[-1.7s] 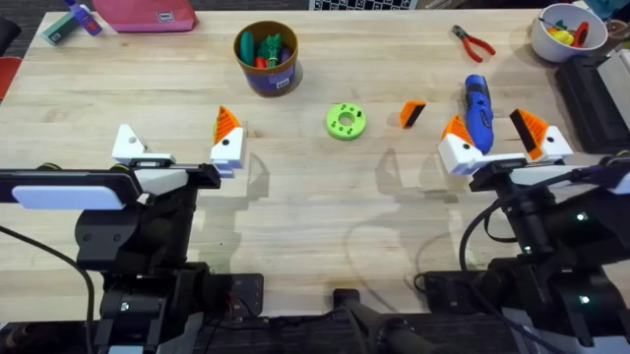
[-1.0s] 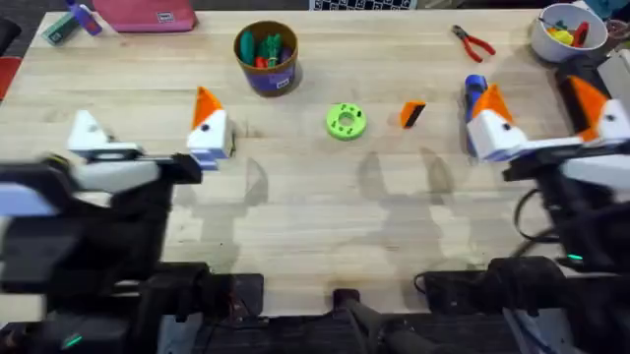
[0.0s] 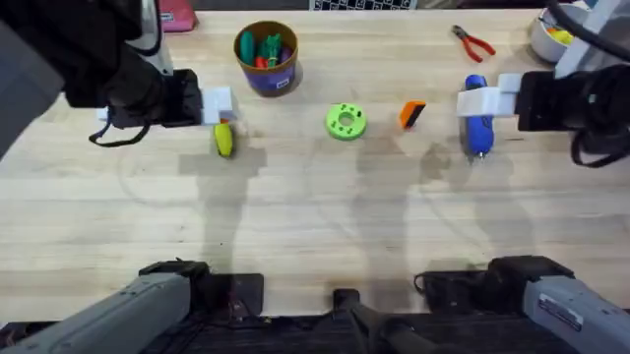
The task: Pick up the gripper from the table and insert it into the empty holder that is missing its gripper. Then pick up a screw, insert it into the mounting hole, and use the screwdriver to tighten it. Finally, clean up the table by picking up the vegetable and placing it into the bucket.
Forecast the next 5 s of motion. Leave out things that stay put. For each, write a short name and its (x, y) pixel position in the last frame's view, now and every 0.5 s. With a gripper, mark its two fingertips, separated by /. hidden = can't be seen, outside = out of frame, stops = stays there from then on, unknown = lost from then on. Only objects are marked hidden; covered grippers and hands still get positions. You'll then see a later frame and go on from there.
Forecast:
left gripper: (126, 114)/(222, 118) (146, 122)/(232, 125) (165, 130)/(241, 132) (186, 132)/(241, 137) (201, 123)/(228, 133) (180, 99)/(213, 108) (148, 79)/(192, 89) (108, 65)/(217, 65) (3, 100)/(154, 81) (30, 132)/(161, 105) (95, 96)/(220, 87)

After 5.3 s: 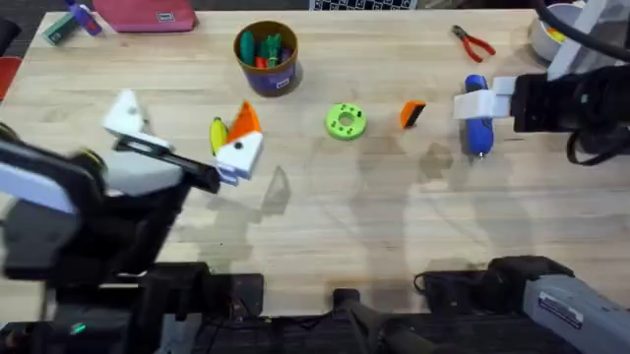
orange gripper finger with black pad: (412, 113) (412, 113) (412, 113) (412, 113) (412, 113) (412, 113) (412, 113) (412, 113) (412, 113) (412, 113) (416, 63)
left gripper: (128, 90)/(246, 100) (204, 113)/(292, 144) (256, 141)/(321, 206) (260, 144)/(323, 211) stops
right gripper: (468, 109)/(537, 105) (468, 109)/(537, 105) (468, 109)/(537, 105) (468, 109)/(537, 105) (468, 109)/(537, 105) (461, 109)/(527, 105) (428, 110)/(482, 105) (395, 110)/(436, 105) (400, 110)/(431, 106) (405, 113)/(429, 110) (413, 63)/(430, 66)

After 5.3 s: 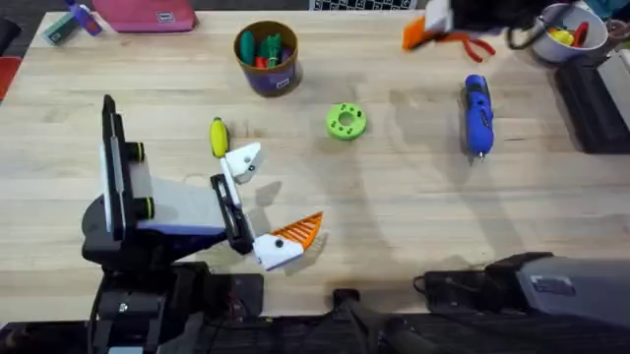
orange gripper finger with black pad: (418, 33) (377, 29) (326, 117) (307, 148) (291, 172) (283, 167) (276, 162) (269, 160) (262, 158) stops
left gripper: (260, 144)/(323, 211) (260, 144)/(323, 211) (260, 144)/(323, 211) (260, 144)/(323, 211) (260, 144)/(323, 211) (260, 143)/(323, 211) (260, 143)/(323, 210) (258, 141)/(322, 209) (255, 139)/(320, 207) (286, 151)/(321, 208) (293, 154)/(321, 208)
right gripper: (418, 33)/(430, 39) (391, 40)/(396, 51) (344, 121)/(348, 132) (326, 148)/(330, 158) (309, 168)/(314, 178) (300, 162)/(306, 173) (291, 157)/(298, 167) (283, 153)/(290, 164) (274, 151)/(281, 162) stops

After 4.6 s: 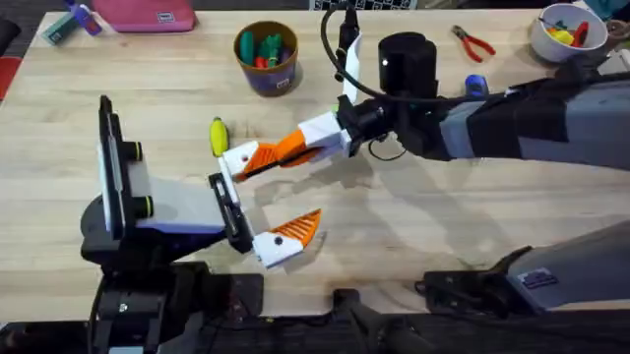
right gripper: (274, 154)/(281, 165) (274, 154)/(281, 165) (268, 144)/(285, 165) (317, 119)/(343, 142) (355, 108)/(401, 108) (354, 113)/(395, 102) (348, 120)/(379, 108) (346, 123)/(370, 113) (348, 124)/(365, 118) (349, 121)/(362, 116) (351, 117)/(364, 113)

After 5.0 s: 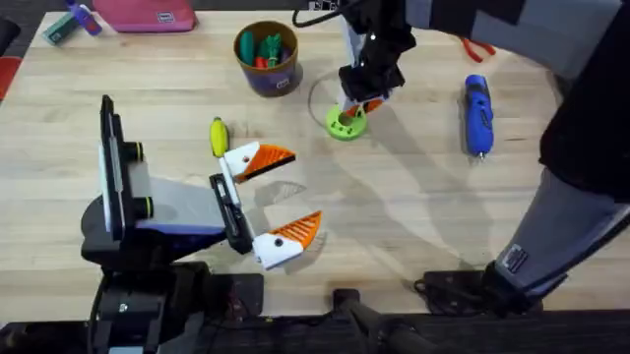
small black screw: (359, 114) (359, 114) (359, 114) (360, 114) (364, 112) (367, 110) (370, 89) (371, 60) hidden hidden hidden
right gripper: (351, 117)/(364, 113) (351, 117)/(364, 113) (351, 119)/(363, 114) (352, 117)/(363, 114) (357, 114)/(367, 112) (361, 111)/(371, 109) (365, 89)/(374, 88) (338, 71)/(347, 70) (285, 103)/(294, 102) (266, 139)/(274, 137) (254, 156)/(262, 154)

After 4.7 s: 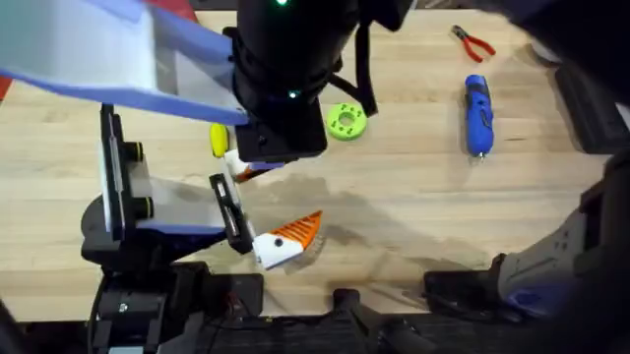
right gripper: (258, 153)/(266, 151) (251, 157)/(259, 155) (246, 160)/(254, 158) (244, 160)/(251, 158) (245, 154)/(253, 152) (246, 149)/(253, 147) (244, 151)/(252, 149) (243, 153)/(251, 151) (243, 156)/(251, 154) stops

